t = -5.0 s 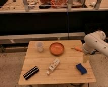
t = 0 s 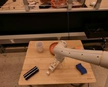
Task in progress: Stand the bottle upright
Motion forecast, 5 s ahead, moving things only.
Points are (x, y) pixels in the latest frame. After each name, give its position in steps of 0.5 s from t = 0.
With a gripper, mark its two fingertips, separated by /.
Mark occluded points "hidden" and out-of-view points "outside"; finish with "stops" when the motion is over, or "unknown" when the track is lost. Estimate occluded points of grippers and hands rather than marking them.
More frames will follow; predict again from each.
robot's right gripper: (63, 67)/(55, 59) (62, 68)/(54, 60) (61, 68)/(53, 60) (61, 69)/(53, 61) (61, 69)/(53, 61) (61, 69)/(53, 61) (59, 68)/(51, 61) (56, 69)/(48, 62) (55, 70)/(47, 63) (55, 71)/(46, 64) (54, 70)/(47, 65)

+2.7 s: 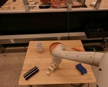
white plastic bottle: (54, 66) (54, 66) (54, 66) (54, 66) (53, 66) (53, 65) (52, 64) (52, 64) (52, 63) (52, 62) (51, 61)
robot's right gripper: (60, 69)/(52, 61) (58, 68)/(50, 61) (56, 69)/(47, 62) (55, 70)/(46, 63) (54, 71)/(47, 65) (53, 70)/(47, 66) (53, 70)/(48, 66) (52, 68)/(49, 65) (50, 65)/(50, 65) (50, 64)/(49, 63) (50, 63)/(49, 62)

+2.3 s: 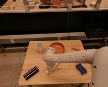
white plastic bottle: (53, 65) (52, 65) (52, 64) (52, 63) (52, 62) (52, 62) (51, 61) (51, 60) (51, 60) (51, 59) (50, 58)
robot's right gripper: (54, 70)/(47, 65) (52, 69)/(48, 66) (53, 69)/(48, 65) (50, 66)/(50, 65) (50, 64)/(49, 64) (50, 63)/(49, 62) (50, 63)/(49, 62) (50, 63)/(48, 61) (50, 62)/(49, 61) (50, 61)/(49, 60) (50, 61)/(49, 60)

